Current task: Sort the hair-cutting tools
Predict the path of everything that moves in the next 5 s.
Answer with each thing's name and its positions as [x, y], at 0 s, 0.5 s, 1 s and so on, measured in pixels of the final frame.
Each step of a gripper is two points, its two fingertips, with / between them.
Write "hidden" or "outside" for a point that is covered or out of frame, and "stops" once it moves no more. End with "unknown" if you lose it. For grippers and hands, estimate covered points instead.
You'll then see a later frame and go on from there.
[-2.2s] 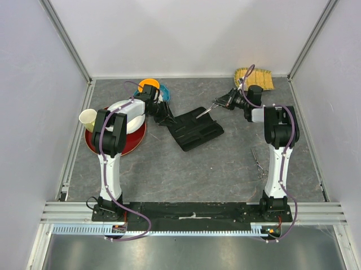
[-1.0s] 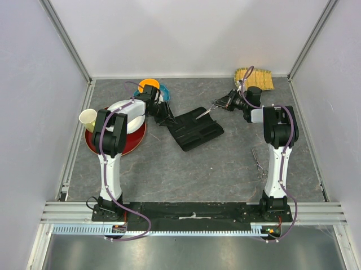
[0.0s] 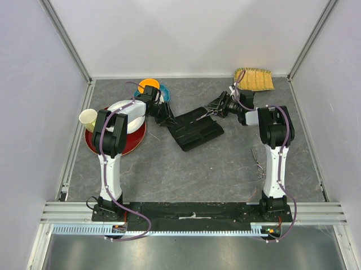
silver hair scissors: [206, 115] [206, 116] [206, 116] [206, 116] [205, 116] [204, 116] [201, 118] [199, 120] [199, 121] [199, 123] [199, 124]
robot's left gripper: [173, 126]/[178, 124] [173, 126]/[178, 124] [171, 127]/[176, 124] [167, 127]/[172, 125] [166, 129]/[171, 127] [167, 130]/[173, 128] [168, 130]/[174, 127] stops
robot's right gripper: [205, 107]/[209, 112] [213, 108]/[220, 112] [215, 108]/[223, 110] [212, 108]/[216, 109] [212, 109]/[212, 109] [211, 109]/[211, 109] [209, 110]/[209, 110] [206, 112]/[206, 112] [204, 114]/[204, 114] [195, 119]/[200, 118] [198, 106]/[213, 105]

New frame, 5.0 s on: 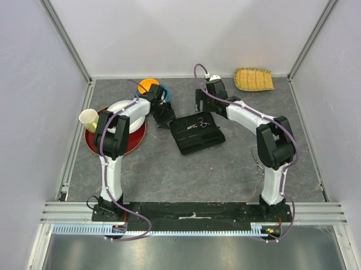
silver thinning shears: [259, 165] [259, 165] [259, 165] [260, 165] [262, 165] [262, 165] [258, 163] [245, 156] [235, 147] [230, 141] [226, 138]
robot's left gripper: [169, 128]/[178, 123] [160, 116]/[175, 111] [160, 116]/[174, 112] [158, 115]/[172, 111] [158, 115]/[172, 111] [159, 115]/[172, 111] [159, 115]/[172, 111] [167, 115]/[179, 112] [195, 124]/[205, 123] [209, 131]/[218, 133] [215, 139]/[223, 143]
robot's right gripper: [197, 107]/[212, 106] [239, 130]/[256, 133] [247, 158]/[263, 162] [253, 165]/[253, 165] [246, 150]/[256, 155] [252, 148]/[263, 152] [256, 152]/[262, 156] [252, 150]/[252, 150] [241, 142]/[241, 142] [236, 131]/[236, 131] [234, 132]/[234, 132]

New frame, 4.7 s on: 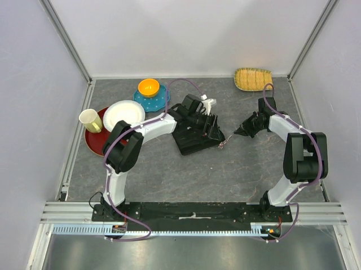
silver thinning shears: [228, 140] [225, 136] [220, 132] [195, 122] [174, 124] [175, 130] [172, 131] [174, 132] [174, 132] [175, 130] [175, 129]
robot's left gripper: [212, 136]/[221, 139] [218, 139]/[224, 142] [219, 135]/[219, 135] [188, 123]/[188, 123] [170, 126]/[170, 126] [171, 134]/[171, 134] [169, 134]/[169, 134] [169, 135]/[169, 135] [170, 135]/[170, 135] [172, 132]/[172, 132] [174, 130]/[174, 130]
robot's right gripper: [235, 132]/[235, 132] [233, 130]/[233, 130] [230, 118]/[234, 126] [216, 104]/[222, 109] [209, 125]/[210, 126] [209, 116]/[210, 116] stops

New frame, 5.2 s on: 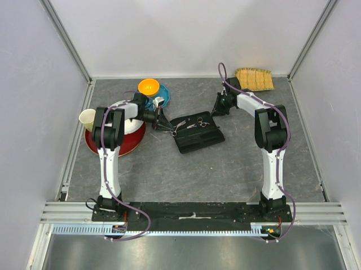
silver thinning shears: [175, 128] [174, 128] [174, 128] [174, 128] [175, 127] [175, 127] [176, 127] [176, 126] [178, 125] [181, 122] [181, 122]
robot's left gripper: [174, 130]/[174, 130] [170, 129]/[175, 125] [159, 127]/[164, 125] [161, 131]/[167, 129] [163, 130]/[166, 129] [163, 129]/[166, 129] [155, 126]/[167, 122] [163, 136]/[171, 128] [168, 132]/[174, 127] [171, 128]/[175, 125] [171, 128]/[176, 124]

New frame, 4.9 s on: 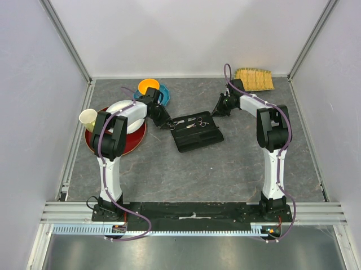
black tool case: [196, 132] [196, 132] [196, 132] [196, 132] [196, 132] [196, 132] [196, 132] [197, 133] [199, 138] [206, 145] [216, 158]
silver hair scissors: [198, 123] [198, 123] [198, 123] [198, 123] [198, 123] [198, 123] [198, 123] [199, 125] [202, 130] [211, 142] [217, 148]
silver thinning shears: [181, 122] [182, 122] [182, 122] [184, 122] [185, 121] [185, 121] [185, 121] [185, 123] [189, 128] [198, 138] [202, 146]
robot's left gripper: [171, 128]/[175, 125] [171, 129]/[178, 124] [172, 127]/[174, 125] [175, 127]/[178, 125] [179, 126]/[183, 125] [180, 126]/[189, 123] [169, 116]/[182, 111] [158, 143]/[167, 141] [168, 157]/[175, 155] [175, 152]/[184, 151] [181, 138]/[191, 136]
robot's right gripper: [211, 116]/[211, 116] [211, 116]/[211, 116] [211, 116]/[211, 116] [211, 116]/[211, 116] [211, 116]/[211, 116] [211, 115]/[212, 116] [209, 109]/[213, 111] [201, 105]/[204, 106] [204, 113]/[206, 114] [208, 131]/[209, 131] [205, 118]/[214, 121]

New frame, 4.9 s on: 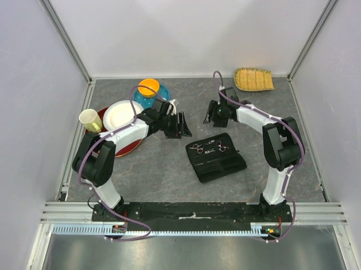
black tool case: [216, 158] [216, 158] [216, 158] [216, 158] [215, 157] [211, 150] [205, 144] [205, 144] [205, 145] stops
robot's left gripper: [182, 137]/[191, 135] [172, 138]/[181, 136] [169, 133]/[179, 131] [166, 126]/[176, 124] [163, 124]/[173, 121] [163, 118]/[173, 115] [167, 122]/[176, 120] [180, 130]/[189, 128] [193, 144]/[202, 143] [191, 147]/[200, 146] [187, 143]/[196, 142]
robot's right gripper: [204, 122]/[214, 125] [226, 134]/[233, 136] [249, 157]/[255, 160] [251, 171]/[251, 171] [242, 176]/[242, 176] [236, 152]/[236, 152] [216, 137]/[216, 137] [212, 133]/[212, 133] [209, 126]/[209, 126] [206, 124]/[208, 124] [214, 137]/[215, 138]

